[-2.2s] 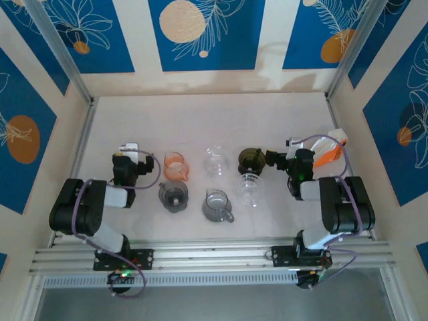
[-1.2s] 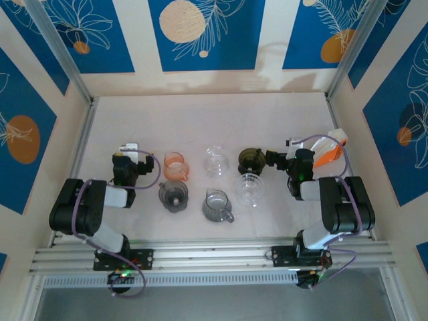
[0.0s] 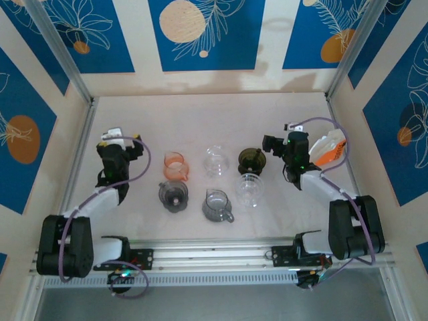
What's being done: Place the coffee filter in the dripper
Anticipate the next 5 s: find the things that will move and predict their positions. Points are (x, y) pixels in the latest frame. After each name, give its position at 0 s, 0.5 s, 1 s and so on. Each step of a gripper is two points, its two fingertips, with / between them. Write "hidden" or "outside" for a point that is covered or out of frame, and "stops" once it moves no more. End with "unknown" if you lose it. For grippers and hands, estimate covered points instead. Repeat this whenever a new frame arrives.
grey coffee dripper: (174, 196) (174, 196) (174, 196) (173, 196) (171, 198) (177, 189) (201, 187) (216, 192) stops
robot's left gripper: (109, 142)/(134, 136) (115, 151)/(127, 133) (134, 155)/(144, 140) (142, 167)/(153, 154) (143, 169)/(155, 155) (144, 166)/(155, 152) (147, 164)/(159, 152) (148, 164)/(160, 152) (149, 164)/(161, 153) (151, 165)/(163, 153) (164, 163)/(180, 156)
robot's right gripper: (270, 137)/(293, 139) (265, 140)/(286, 149) (188, 179)/(203, 171) (180, 194)/(190, 189) (181, 193)/(185, 191) (182, 185)/(183, 185) (220, 182)/(221, 181) (230, 189)/(231, 188) (230, 189)/(230, 189) (223, 188)/(235, 187) (253, 170)/(268, 174)

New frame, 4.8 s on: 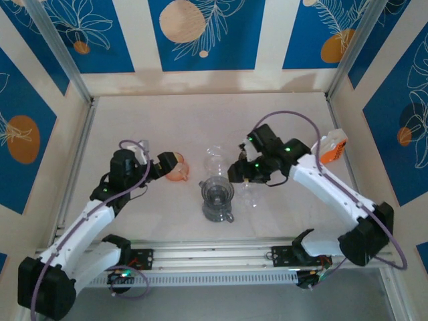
orange and white filter pack: (327, 149) (327, 149) (327, 149) (327, 149) (327, 149) (327, 149) (316, 146) (283, 128) (277, 127) (271, 127) (268, 127)
white paper coffee filter: (324, 146) (324, 146) (324, 146) (324, 146) (324, 146) (324, 146) (315, 147) (282, 129) (276, 129) (270, 128) (267, 128)
robot's left gripper: (162, 166)/(176, 157) (165, 169)/(180, 161) (168, 172)/(183, 166) (170, 172)/(185, 166) stops
robot's right gripper: (231, 179)/(245, 179) (295, 163)/(306, 173) (338, 148)/(345, 160) (344, 138)/(350, 148) (333, 140)/(339, 147) (337, 146)/(341, 150) (330, 142)/(331, 143) (292, 121)/(294, 121) (272, 121)/(277, 121) (274, 109)/(284, 109) (265, 124)/(271, 125)

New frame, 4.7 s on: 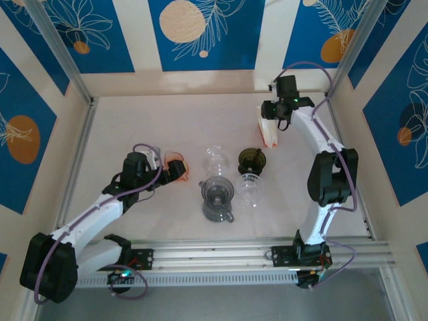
white paper coffee filter: (267, 128) (267, 128) (267, 128) (267, 128) (267, 128) (267, 128) (267, 128) (267, 128) (267, 128) (261, 132) (251, 144)
robot's right gripper: (266, 111)/(274, 111) (266, 127)/(272, 128) (268, 127)/(273, 128) (270, 128)/(272, 128) (271, 125)/(271, 125) (266, 125)/(272, 125) (267, 126)/(273, 125) (268, 124)/(271, 124) (270, 123)/(271, 123) (275, 121)/(276, 121) (260, 138)/(261, 138)

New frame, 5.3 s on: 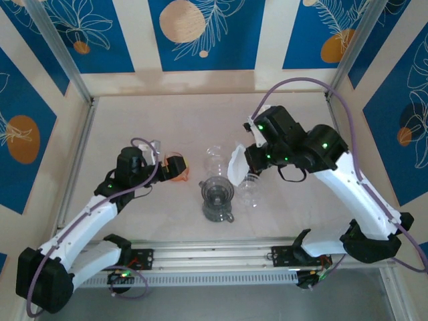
white paper coffee filter: (239, 165) (227, 186) (218, 188) stops
robot's left gripper: (172, 168)/(187, 163) (172, 168)/(186, 163) (175, 167)/(188, 164) (189, 179)/(202, 183) (188, 183)/(201, 188) (195, 181)/(209, 187) (194, 183)/(208, 188) (193, 182)/(208, 187) (194, 183)/(208, 188) (192, 186)/(205, 190) (192, 186)/(205, 190)
robot's right gripper: (249, 156)/(250, 156) (234, 179)/(234, 179) (231, 180)/(232, 180) (227, 177)/(228, 177) (220, 180)/(233, 177) (224, 187)/(236, 184) (226, 187)/(233, 185) (228, 188)/(228, 188) (225, 185)/(226, 185) (219, 187)/(229, 182) (228, 188)/(242, 183)

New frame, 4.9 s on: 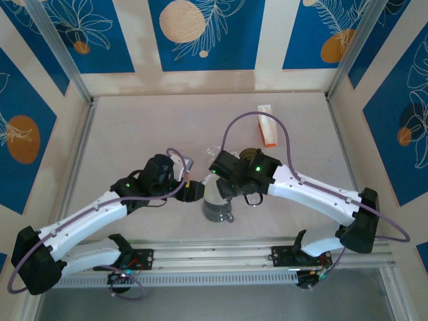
robot's left gripper: (192, 186)/(205, 190) (192, 186)/(205, 190) (192, 186)/(205, 190) (192, 186)/(205, 190) (192, 186)/(206, 190) (193, 186)/(207, 190) (192, 187)/(205, 190) (192, 187)/(205, 190) (193, 187)/(206, 189) (192, 186)/(207, 189) (188, 177)/(203, 182)
robot's right gripper: (225, 187)/(239, 182) (221, 188)/(240, 181) (220, 191)/(238, 185) (220, 193)/(238, 186) (219, 197)/(237, 189) (219, 197)/(236, 188) (217, 194)/(235, 186) (226, 190)/(245, 184) (226, 188)/(245, 182) (235, 182)/(254, 177) (238, 198)/(254, 193)

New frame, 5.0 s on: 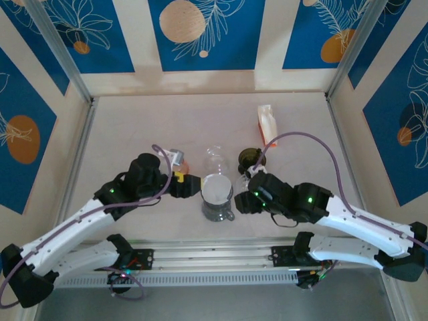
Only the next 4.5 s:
grey coffee dripper: (216, 191) (216, 191) (216, 191) (216, 191) (216, 191) (216, 191) (216, 191) (211, 187) (201, 174) (189, 158)
grey glass carafe: (217, 207) (217, 207) (217, 207) (217, 207) (217, 207) (217, 207) (217, 207) (213, 202) (204, 190) (192, 174)
white paper coffee filter: (216, 189) (216, 189) (216, 189) (216, 189) (216, 189) (216, 189) (216, 189) (211, 184) (201, 170) (189, 154)
orange glass carafe: (176, 167) (176, 167) (176, 167) (176, 167) (175, 169) (173, 171) (169, 180) (165, 188) (164, 193) (163, 198)
robot's left gripper: (187, 177)/(203, 182) (171, 193)/(185, 192) (162, 171)/(175, 166) (161, 162)/(168, 159) (162, 163)/(164, 162) (159, 169)/(160, 168) (152, 178)/(153, 178) (149, 187)/(150, 187) (147, 190)/(148, 190) (147, 196)/(148, 196)
robot's right gripper: (239, 199)/(254, 194) (240, 231)/(250, 225) (241, 230)/(251, 225) (243, 232)/(253, 226) (239, 229)/(250, 224) (232, 226)/(242, 221) (226, 220)/(235, 216) (219, 215)/(227, 211) (210, 202)/(219, 199) (198, 184)/(206, 182)

